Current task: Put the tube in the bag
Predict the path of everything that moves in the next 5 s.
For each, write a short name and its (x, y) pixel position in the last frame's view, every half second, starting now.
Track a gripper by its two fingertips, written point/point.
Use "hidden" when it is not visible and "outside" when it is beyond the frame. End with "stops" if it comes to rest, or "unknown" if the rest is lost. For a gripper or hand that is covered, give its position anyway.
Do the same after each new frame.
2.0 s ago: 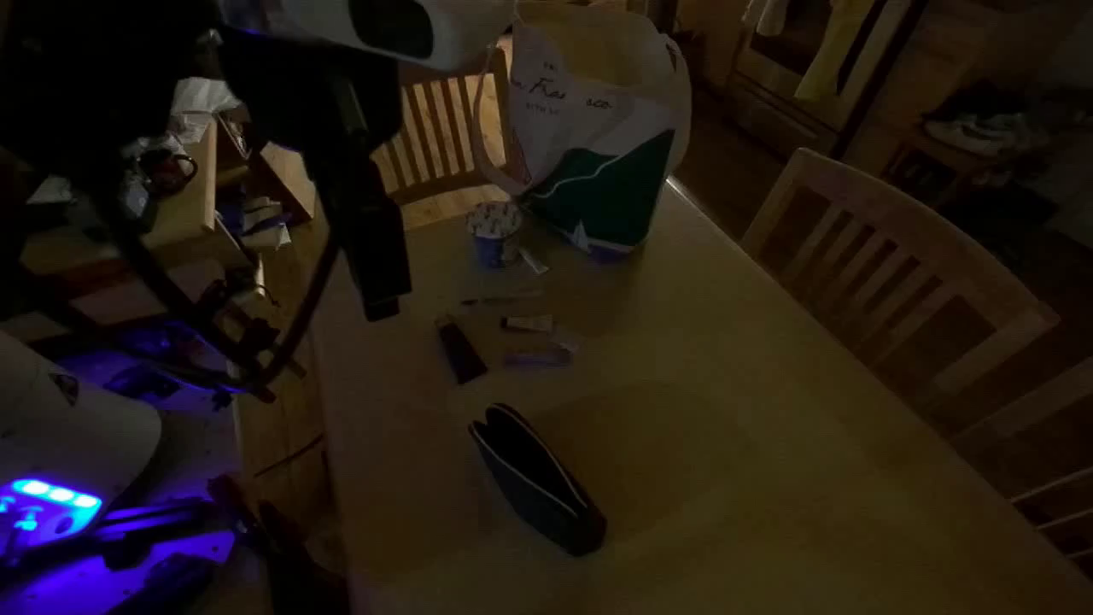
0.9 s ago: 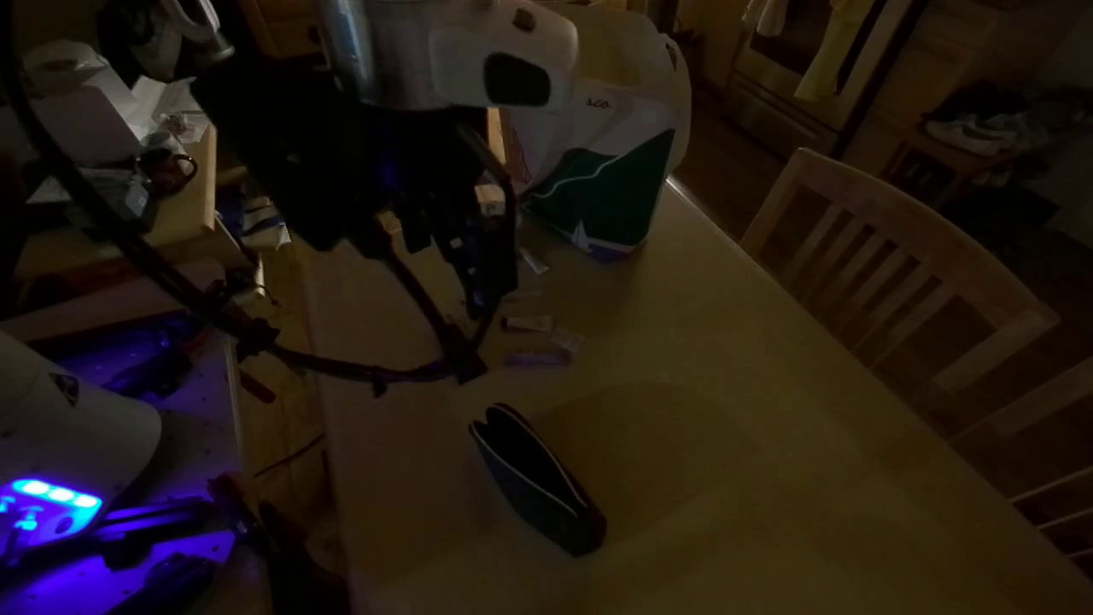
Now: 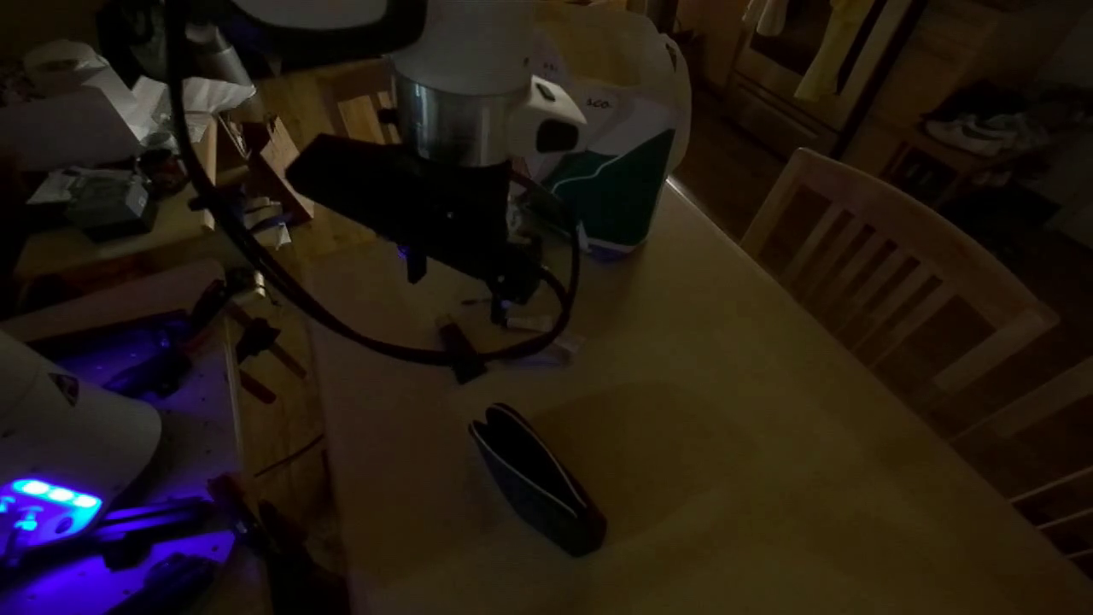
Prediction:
gripper: (495, 318)/(422, 281) (481, 321)/(406, 300) (501, 318)/(426, 314) (514, 304)/(447, 316) (498, 295)/(438, 310) (484, 312)/(427, 323) (485, 310)/(430, 324) (480, 322)/(426, 332) (482, 329)/(432, 336) (472, 334)/(447, 337) (459, 345)/(455, 345)

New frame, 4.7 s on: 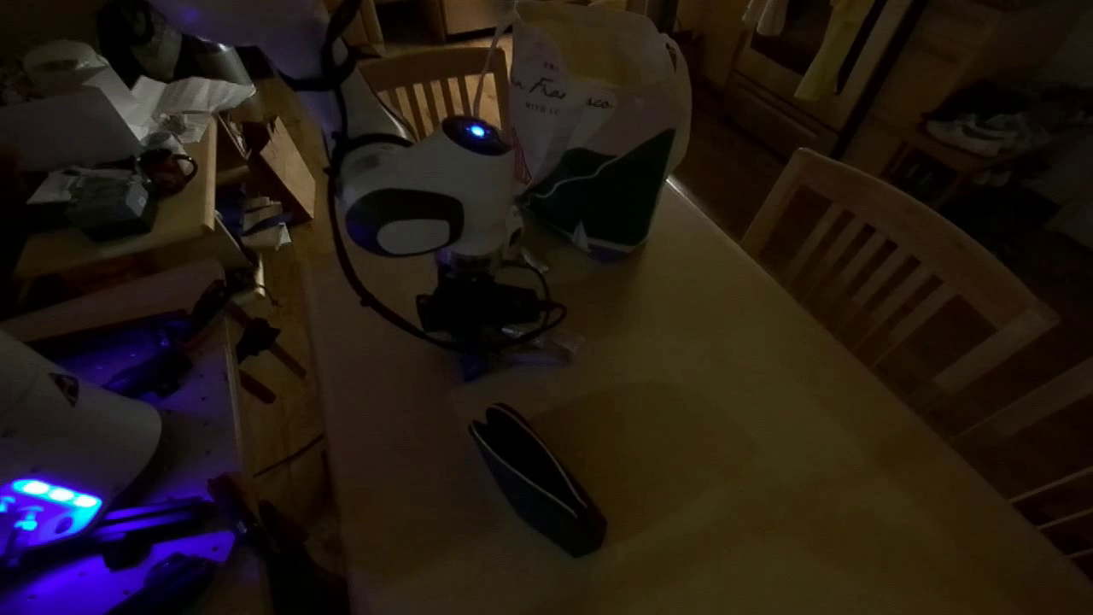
dark cosmetic tube: (471, 350) (452, 371) (445, 392) (438, 413) (437, 417) stops
gripper: (467, 337)/(454, 338) (452, 354)/(447, 353) (431, 352)/(426, 351) (440, 340)/(405, 337) (455, 339)/(395, 335) (482, 340)/(418, 348) (482, 342)/(419, 351) (474, 359)/(413, 366) (451, 370)/(391, 373) (450, 377)/(391, 378) (438, 381)/(409, 382)

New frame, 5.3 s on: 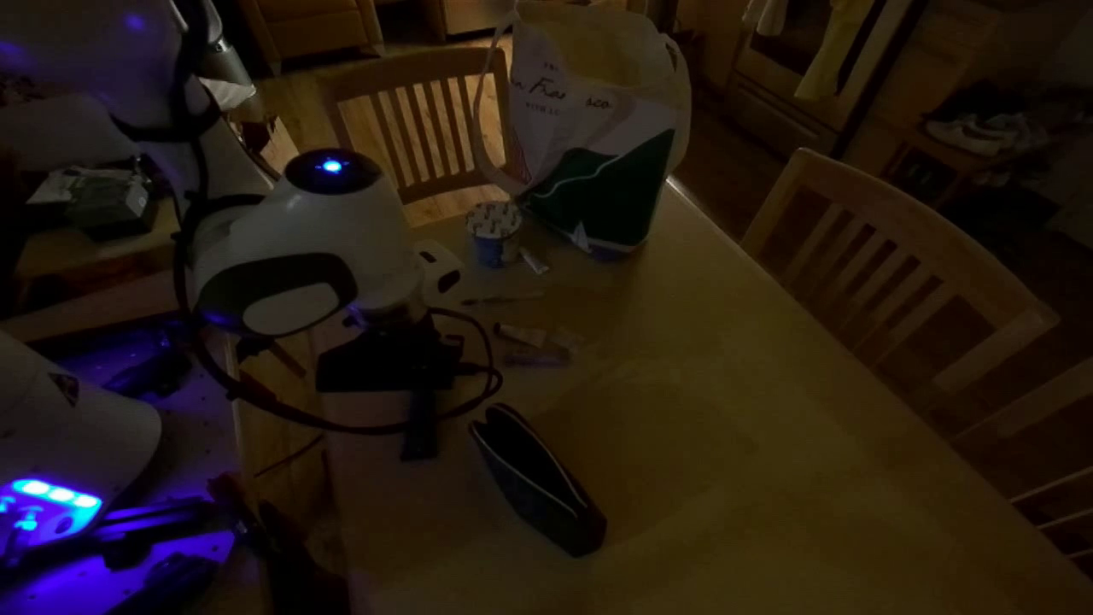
dark cosmetic tube: (422, 422) (422, 430) (422, 424) (424, 416) (441, 420) (429, 434) (416, 440) (435, 420) (481, 395) (499, 385) (502, 373)
gripper: (434, 382)/(413, 383) (437, 390)/(416, 391) (437, 382)/(412, 384) (438, 368)/(411, 372) (439, 371)/(412, 380) (418, 378)/(393, 391) (396, 393)/(367, 405) (404, 368)/(373, 374) (474, 337)/(442, 343) (483, 333)/(451, 338) (490, 320)/(461, 325)

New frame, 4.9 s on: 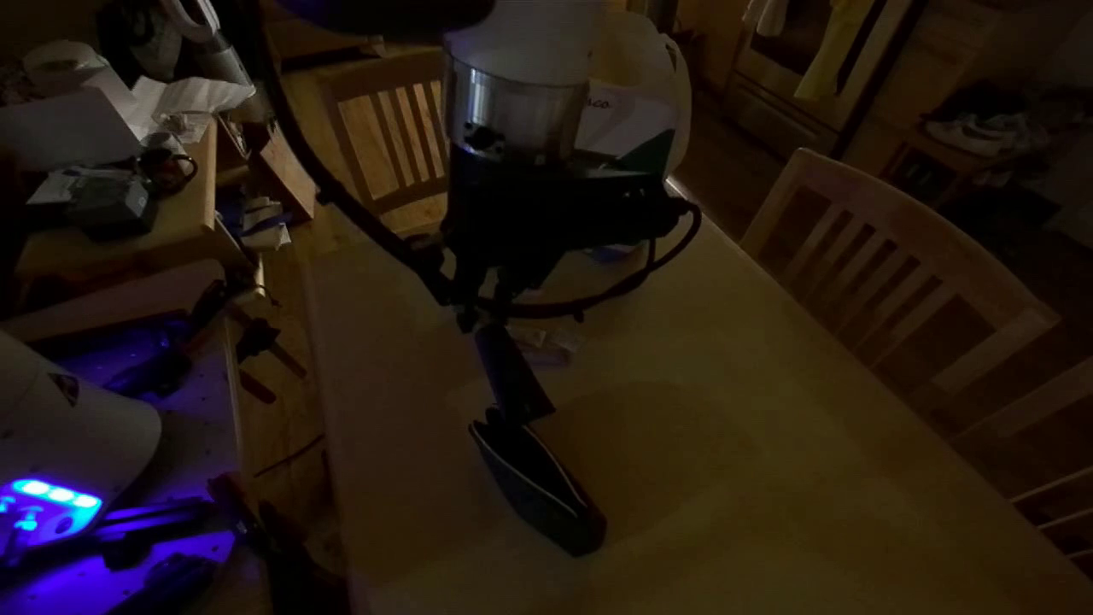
dark cosmetic tube: (511, 372) (486, 375) (468, 377) (453, 382) (446, 396) (453, 397) (461, 398) (474, 398) (477, 381) (500, 405) (511, 406)
gripper: (496, 322)/(466, 328) (468, 325)/(440, 327) (450, 327)/(423, 324) (448, 332)/(422, 330) (433, 346)/(410, 348) (429, 344)/(408, 349) (426, 360)/(410, 370) (432, 360)/(421, 374) (437, 335)/(431, 350) (458, 373)/(445, 390) (469, 359)/(452, 375)

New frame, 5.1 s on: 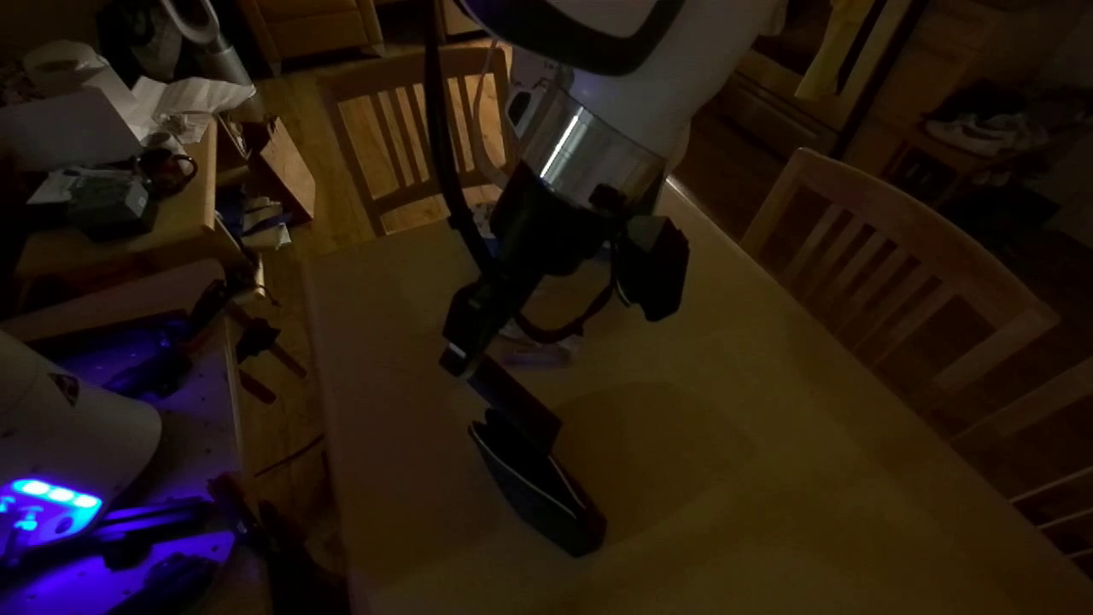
dark cosmetic tube: (512, 403) (492, 395) (461, 369) (437, 387) (446, 377) (462, 360) (465, 353) (447, 364) (428, 375) stops
gripper: (469, 355)/(451, 370) (451, 351)/(433, 365) (423, 322)/(407, 338) (402, 332)/(386, 348) (405, 338)/(391, 354) (428, 307)/(424, 322) (422, 314)/(419, 329) (401, 299)/(397, 313) (377, 330)/(368, 347) (381, 335)/(374, 352) (382, 341)/(376, 359)

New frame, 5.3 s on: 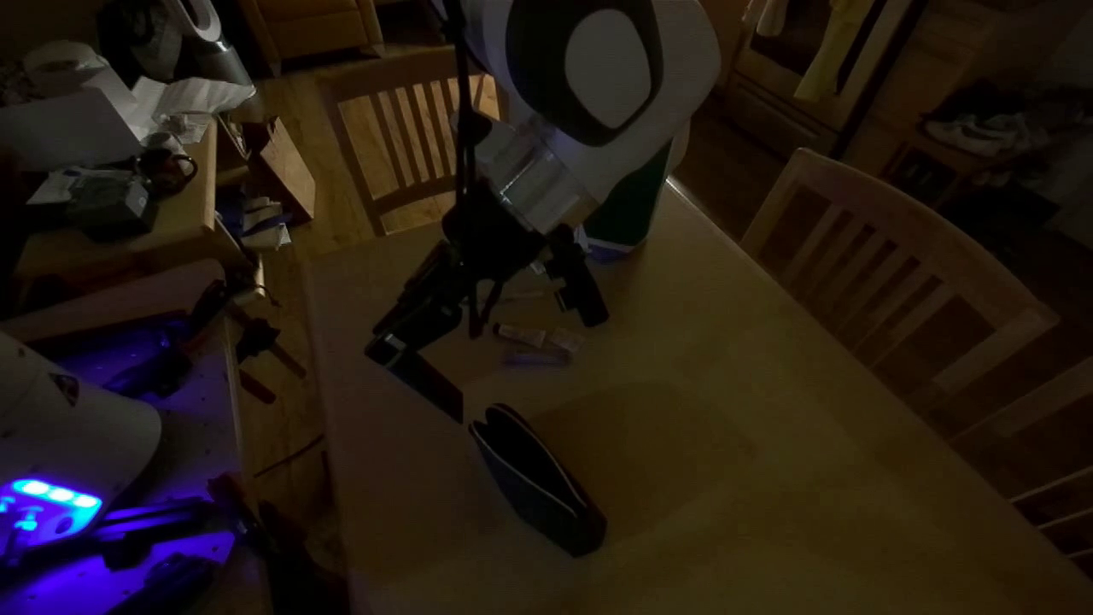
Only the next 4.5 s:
dark cosmetic tube: (427, 383) (429, 383) (456, 389) (455, 415) (455, 440) (454, 462) (446, 443) (438, 425) (467, 440) (482, 440)
gripper: (382, 342)/(376, 359) (383, 342)/(377, 360) (406, 351)/(401, 371) (394, 384)/(393, 410) (384, 433)/(386, 461) (408, 443)/(414, 469) (374, 428)/(379, 457) (376, 390)/(380, 418) (417, 418)/(425, 444) (434, 431)/(445, 456)

